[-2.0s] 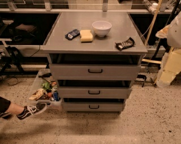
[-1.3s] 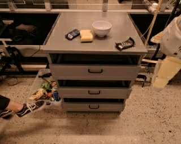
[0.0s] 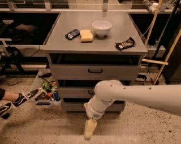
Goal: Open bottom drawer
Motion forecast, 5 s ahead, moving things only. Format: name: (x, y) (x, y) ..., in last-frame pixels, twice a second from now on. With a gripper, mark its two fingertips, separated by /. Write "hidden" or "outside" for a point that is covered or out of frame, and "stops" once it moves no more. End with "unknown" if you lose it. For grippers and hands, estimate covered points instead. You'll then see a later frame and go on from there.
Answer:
robot gripper with yellow fingers: (87, 139)/(85, 105) (87, 137)/(86, 105) (87, 135)/(88, 106) (88, 133)/(91, 107) (93, 131)/(97, 106) (98, 129)/(103, 105) (107, 128)/(114, 105) (105, 128)/(113, 105) (97, 126)/(108, 107) (96, 123)/(106, 104) (95, 120)/(104, 101)

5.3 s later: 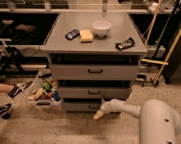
robot gripper with yellow fingers: (94, 118)/(102, 99) (94, 118)/(101, 99) (94, 117)/(101, 99) (93, 117)/(101, 99) (89, 122)/(97, 102) (89, 122)/(96, 102) (92, 118)/(100, 100) (96, 117)/(102, 99) (96, 116)/(103, 99) (94, 115)/(102, 99) (94, 113)/(103, 99)

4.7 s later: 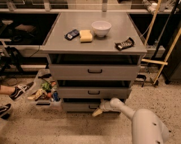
grey drawer with black handle: (94, 105) (94, 105) (94, 105) (94, 105) (93, 106) (93, 107) (94, 108) (93, 108) (94, 109) stops
robot gripper with yellow fingers: (93, 115)/(102, 99) (94, 112)/(102, 99) (95, 109)/(100, 100) (96, 106)/(98, 101) (96, 108)/(98, 103) (96, 109)/(98, 104) (97, 111)/(98, 107) (97, 111)/(98, 107) (97, 113)/(98, 108) (97, 114)/(98, 109) (98, 115)/(99, 110)

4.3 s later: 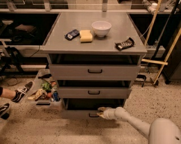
grey drawer with black handle: (94, 109) (94, 110) (94, 110) (94, 111) (94, 111) (94, 112) (94, 113) (94, 113) (94, 114) stops
robot gripper with yellow fingers: (97, 114)/(98, 109) (97, 115)/(99, 110) (98, 116)/(99, 111) (98, 117)/(99, 112) (98, 118)/(99, 113) (98, 120)/(99, 115) (98, 121)/(99, 116) (98, 121)/(99, 116) (98, 122)/(99, 117) (98, 124)/(99, 119) (98, 125)/(99, 120)

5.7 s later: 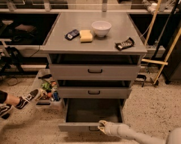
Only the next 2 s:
robot gripper with yellow fingers: (98, 127)/(100, 122) (99, 128)/(100, 122) (99, 129)/(100, 123) (98, 130)/(100, 123) (96, 134)/(100, 123)

